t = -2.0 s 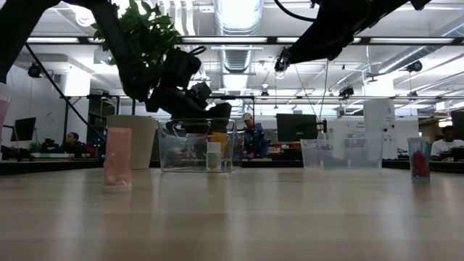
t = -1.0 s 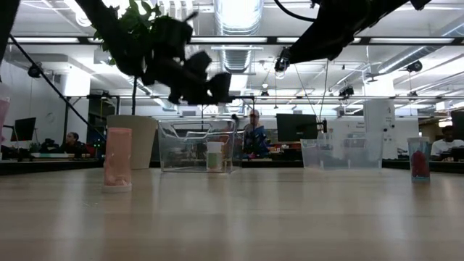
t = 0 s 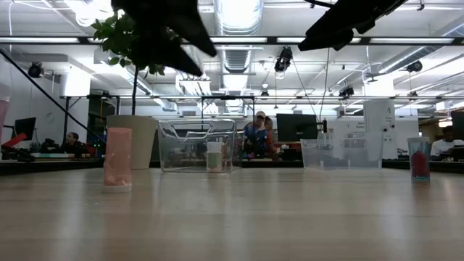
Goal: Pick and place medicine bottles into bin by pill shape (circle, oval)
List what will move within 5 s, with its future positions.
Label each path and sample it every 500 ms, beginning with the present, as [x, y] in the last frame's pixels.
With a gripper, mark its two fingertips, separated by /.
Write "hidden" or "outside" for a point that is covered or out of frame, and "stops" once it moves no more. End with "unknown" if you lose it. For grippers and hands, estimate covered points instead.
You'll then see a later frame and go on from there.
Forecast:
pink pill bottle: [118, 160] [118, 160] [118, 160] [118, 160] [122, 157] [241, 33] hidden hidden hidden hidden hidden
robot's left gripper: [200, 72]/[211, 55] [125, 106]/[138, 95] [114, 135]/[126, 131] [117, 137]/[123, 136] [124, 133]/[127, 132] [227, 21]/[230, 15] outside outside outside outside outside
robot's right gripper: [307, 36]/[299, 48] [306, 34]/[298, 45] [306, 35]/[298, 46] [306, 35]/[298, 46] [306, 35]/[298, 46] [306, 34]/[297, 46] outside/[302, 6] outside outside outside outside/[275, 5]

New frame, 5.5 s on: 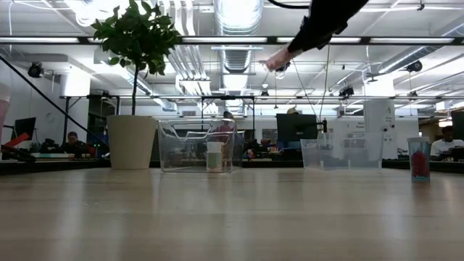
pink pill bottle: [283, 57] [312, 78] [337, 119] [343, 138] [342, 146] [341, 153] stops
robot's left gripper: outside outside outside [214, 2]/[213, 1] [214, 2]/[213, 1] [214, 2]/[213, 1] [214, 2]/[213, 1] [214, 2]/[213, 1] [213, 3]/outside [212, 7]/outside [208, 18]/outside
robot's right gripper: [291, 52]/[289, 56] [315, 72]/[315, 74] [339, 118]/[338, 119] [343, 137]/[342, 138] [342, 145]/[341, 146] [344, 148]/[342, 149] [342, 147]/[340, 150] [341, 148]/[337, 150] [333, 130]/[332, 134] [304, 82]/[304, 85] [300, 46]/[296, 51]

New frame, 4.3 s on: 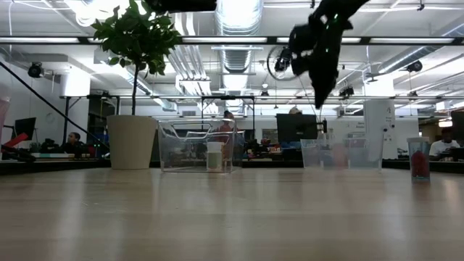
robot's left gripper: [213, 5]/outside [210, 11]/outside [198, 34]/[202, 5] [179, 54]/[196, 11] [24, 54]/[51, 21] outside outside outside outside outside outside
robot's right gripper: [315, 105]/[316, 107] [301, 55]/[299, 60] [297, 40]/[293, 44] [294, 33]/[290, 36] [294, 37]/[290, 39] [295, 38]/[290, 40] stops

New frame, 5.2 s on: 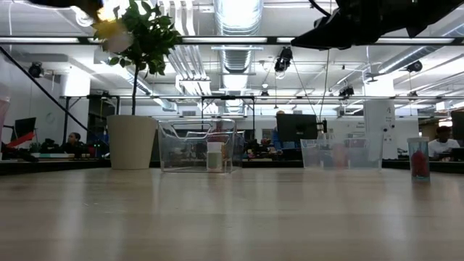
yellow pill bottle: [110, 29] hidden hidden hidden hidden hidden hidden hidden [268, 41] [285, 60] [310, 92]
robot's left gripper: [97, 20]/[99, 10] outside outside outside outside outside outside outside outside outside [203, 4]/outside
robot's right gripper: [296, 42]/[291, 43] [298, 47]/[293, 50] [314, 18]/[305, 26] outside outside outside outside outside [264, 15]/[263, 21] [289, 55]/[290, 57] [314, 89]/[315, 91]

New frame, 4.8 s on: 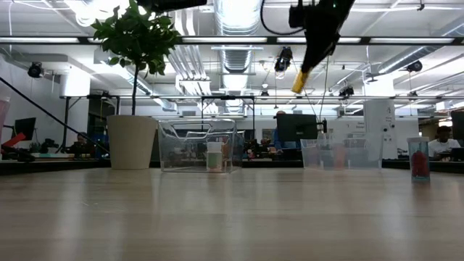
yellow pill bottle: [302, 78] [323, 113] [329, 130] [335, 146] [338, 153] stops
robot's left gripper: [204, 0]/outside [202, 8]/[197, 4] [201, 12]/[197, 9] [201, 12]/[197, 9] [201, 12]/[197, 9] [201, 12]/[197, 9] [201, 12]/[197, 9] [201, 11]/[197, 9] [201, 11]/[197, 8] [202, 9]/[200, 0] [209, 14]/outside
robot's right gripper: [304, 73]/[304, 75] [323, 107]/[323, 109] [327, 123]/[327, 125] [331, 139]/[331, 140] [337, 148]/[337, 150] [333, 148]/[334, 149] [331, 145]/[331, 148] [317, 121]/[318, 124] [298, 77]/[298, 82] [300, 60]/[298, 63] [343, 77]/[341, 81]

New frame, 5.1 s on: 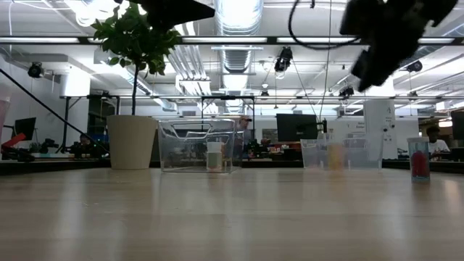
blue bottle with red pills: [419, 159] [419, 159] [419, 159] [419, 159] [420, 160] [420, 160] [361, 128] [290, 81] [257, 66] [238, 60] [239, 50]
robot's left gripper: [211, 12]/outside [212, 5]/outside [212, 4]/outside [212, 5]/outside [212, 6]/outside [212, 6]/outside [218, 20]/[218, 6] [232, 42]/[236, 31] [236, 72]/[242, 65] [233, 72]/[239, 66] [238, 63]/[240, 61]
robot's right gripper: [363, 88]/[361, 91] [421, 116]/[422, 118] [424, 118]/[426, 121] [410, 130]/[417, 132] [418, 150]/[421, 148] [417, 150]/[418, 149] [366, 121]/[368, 122] [286, 65]/[286, 70] [253, 54]/[254, 58] [243, 51]/[244, 54] [246, 34]/[247, 42]

